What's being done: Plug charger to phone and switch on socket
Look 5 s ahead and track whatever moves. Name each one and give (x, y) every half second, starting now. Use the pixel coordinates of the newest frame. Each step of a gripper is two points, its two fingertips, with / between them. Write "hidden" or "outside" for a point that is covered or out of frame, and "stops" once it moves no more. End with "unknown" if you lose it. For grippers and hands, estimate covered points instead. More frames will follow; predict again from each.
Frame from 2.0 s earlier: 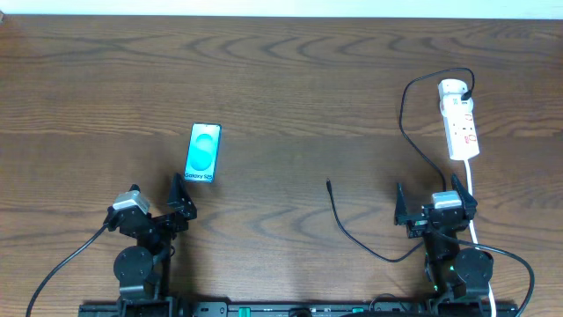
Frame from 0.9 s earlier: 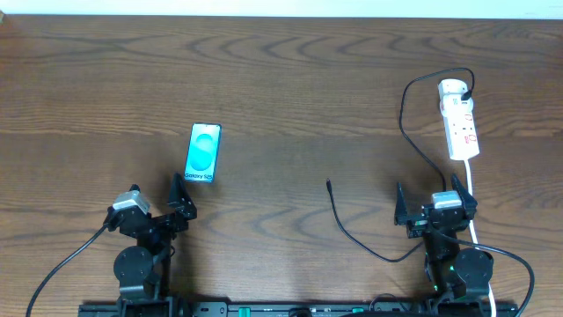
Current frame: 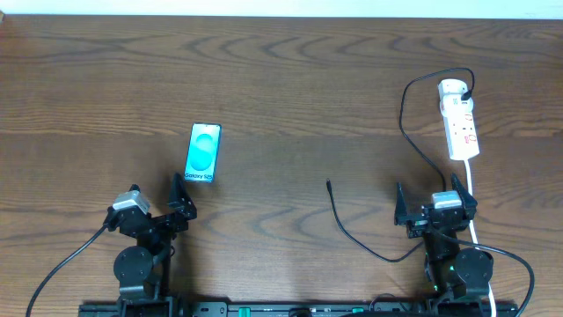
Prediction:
robot's left gripper: (138, 185)/(177, 175) (135, 176)/(179, 170) (125, 125)/(174, 120) (128, 115)/(177, 109) (152, 118)/(180, 114) (157, 130)/(201, 123) (172, 135)/(214, 134) (177, 145)/(216, 145) stops

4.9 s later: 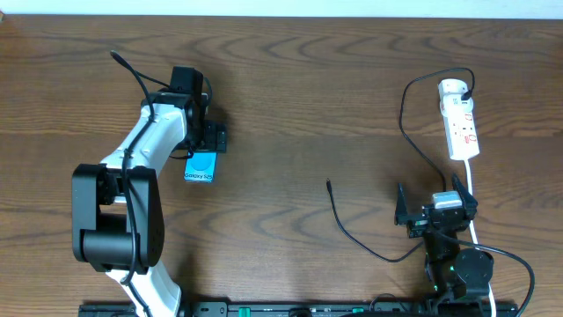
blue Galaxy S25 phone: (202, 152) (202, 152) (202, 152) (203, 152) (204, 152) (204, 151) (204, 151) (205, 150) (210, 143) (214, 136) (228, 132)
robot's left gripper: (180, 145)/(219, 145) (181, 151)/(219, 151) (186, 150)/(223, 150) (186, 151)/(223, 150) (193, 150)/(216, 150) (192, 150)/(216, 150) (192, 150)/(216, 150) (192, 150)/(217, 150) (195, 151)/(219, 150) (202, 132)/(227, 126) (227, 138)/(243, 117)

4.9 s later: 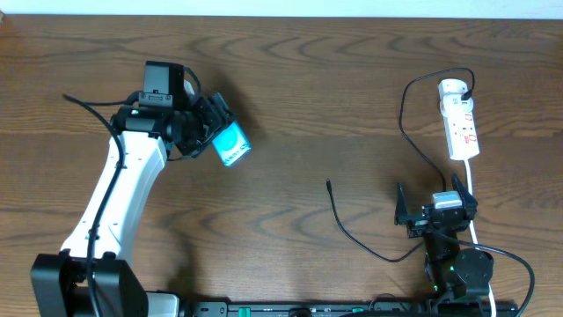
blue Galaxy S25 phone: (221, 133) (258, 129) (255, 126) (251, 125) (248, 123) (244, 122) (217, 143) (199, 157) (195, 160) stops
robot's left gripper: (215, 136)/(234, 118) (256, 141)/(260, 111) (257, 140)/(257, 107) (250, 138)/(252, 107) (248, 139)/(247, 106) (248, 139)/(247, 106) (217, 156)/(221, 126) (188, 170)/(197, 143) (184, 172)/(193, 145) stops
robot's right gripper: (400, 183)/(450, 176) (400, 183)/(450, 176) (400, 183)/(450, 176) (400, 183)/(450, 176) (400, 183)/(450, 176) (400, 183)/(450, 176) (400, 183)/(450, 176) (400, 183)/(450, 176) (403, 183)/(453, 176) (393, 183)/(442, 171) (359, 118)/(393, 98)

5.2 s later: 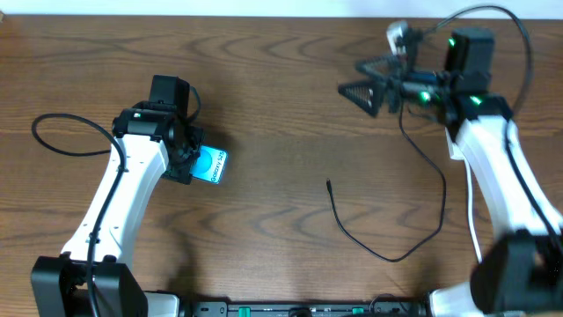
blue Galaxy S25 phone: (195, 160) (197, 160) (201, 158) (207, 157) (212, 156) (215, 158) (213, 164) stops
robot's left gripper: (184, 172)/(193, 145) (188, 173)/(194, 145) (197, 174)/(197, 145) (205, 172)/(201, 144) (212, 172)/(206, 145) (217, 174)/(210, 147) (214, 180)/(207, 154) stops
robot's right gripper: (337, 86)/(351, 65) (274, 110)/(282, 111) (232, 135)/(247, 133) (223, 143)/(240, 143) (212, 154)/(230, 152) (216, 153)/(228, 153) (217, 154)/(230, 155) (213, 157)/(227, 160) (213, 158)/(225, 160) (212, 160)/(222, 162) (212, 162)/(219, 163)

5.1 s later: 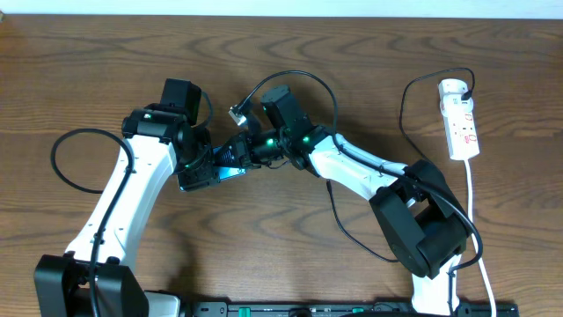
blue Galaxy S25 phone: (213, 166) (213, 166) (213, 166) (214, 167) (216, 170) (250, 141) (235, 113) (221, 90) (215, 86) (214, 81) (213, 77)
robot's left gripper: (212, 181)/(207, 154) (212, 181)/(206, 154) (212, 182)/(206, 155) (212, 184)/(206, 152) (213, 171)/(211, 129) (210, 145)/(221, 104) (212, 127)/(223, 88) (212, 110)/(220, 70) (211, 86)/(214, 68) (210, 81)/(214, 64) (210, 74)/(211, 65)
robot's right gripper: (212, 162)/(219, 163) (214, 162)/(217, 162) (215, 162)/(215, 162) (215, 162)/(215, 162) (221, 164)/(221, 164) (262, 132)/(262, 133) (261, 88)/(261, 88) (223, 93)/(223, 94) (218, 84)/(218, 84) (220, 81)/(220, 81) (220, 75)/(220, 75)

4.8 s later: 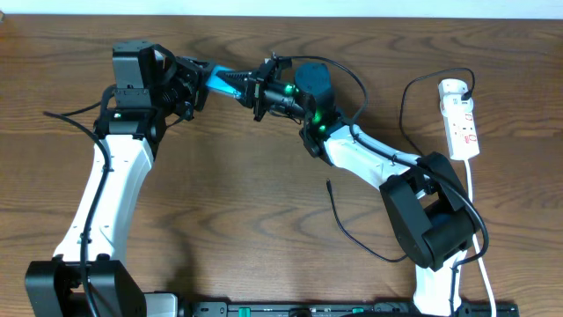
blue Galaxy S25 phone: (214, 77) (213, 76) (213, 75) (214, 77) (211, 81) (192, 88) (207, 91) (238, 103) (252, 106) stops
robot's left gripper: (210, 78)/(213, 64) (210, 71)/(211, 66) (210, 68)/(210, 66) (210, 71)/(210, 69) (205, 70)/(205, 69) (180, 80)/(180, 79) (208, 80)/(209, 79) (246, 95)/(246, 94) (261, 99)/(261, 98) stops
robot's right gripper: (220, 76)/(220, 76) (220, 75)/(220, 75) (220, 75)/(220, 75) (220, 62)/(218, 87) (220, 58)/(222, 92) (261, 72)/(274, 97) (291, 123)/(317, 140) (319, 142)/(356, 150) (322, 174)/(362, 173) (319, 184)/(355, 184) (323, 190)/(350, 190)

